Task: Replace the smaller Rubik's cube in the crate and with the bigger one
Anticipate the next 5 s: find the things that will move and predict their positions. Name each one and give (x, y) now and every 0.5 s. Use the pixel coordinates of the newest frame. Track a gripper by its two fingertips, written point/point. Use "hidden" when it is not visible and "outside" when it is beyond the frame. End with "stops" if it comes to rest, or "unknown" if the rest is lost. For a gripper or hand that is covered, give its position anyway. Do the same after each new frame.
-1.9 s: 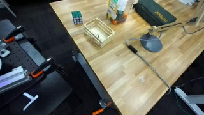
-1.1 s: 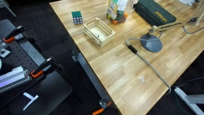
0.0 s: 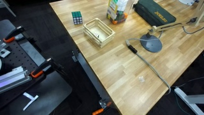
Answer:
black two-finger gripper: outside outside (89, 5)/(104, 14) (90, 7)/(105, 15) (88, 17)/(102, 25) (92, 23)/(106, 30) (90, 26)/(104, 33) (89, 28)/(104, 34) (91, 29)/(105, 36) (91, 30)/(105, 37) (89, 31)/(102, 38)

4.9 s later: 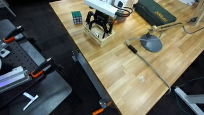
small Rubik's cube: (96, 36) (96, 35) (95, 35) (94, 34) (94, 32) (100, 27) (111, 26) (117, 39) (108, 50) (106, 53) (107, 54)
black two-finger gripper: (90, 31)/(103, 38) (88, 31)/(101, 39) (89, 31)/(99, 37) (90, 31)/(97, 36) (92, 30)/(96, 34) (97, 24)/(102, 28) (109, 23)/(114, 28) (115, 36)/(119, 41) (107, 46)/(110, 52) (105, 44)/(110, 53) (107, 28)/(114, 40)

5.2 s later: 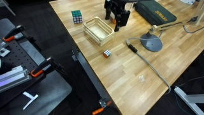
large Rubik's cube: (77, 17) (77, 17) (77, 17) (77, 17) (77, 17) (77, 17) (77, 17) (77, 17) (77, 17) (79, 12) (83, 9)
black two-finger gripper: (107, 19)/(116, 31) (86, 3)/(97, 14) (83, 4)/(95, 14) (81, 2)/(93, 13) (78, 3)/(86, 14) (74, 5)/(81, 16) (73, 7)/(80, 18) (73, 9)/(79, 19) (74, 11)/(78, 19) (77, 7)/(79, 13) (81, 3)/(83, 10)

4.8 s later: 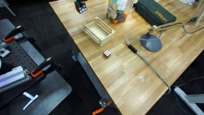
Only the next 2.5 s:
large Rubik's cube: (81, 7) (86, 12) (90, 18) (94, 24) (96, 27) (96, 27)
black two-finger gripper: (79, 1)/(81, 7) (84, 7)/(86, 13) (89, 12)/(90, 19) (94, 18)/(95, 24) (94, 16)/(96, 25) (93, 9)/(95, 21)

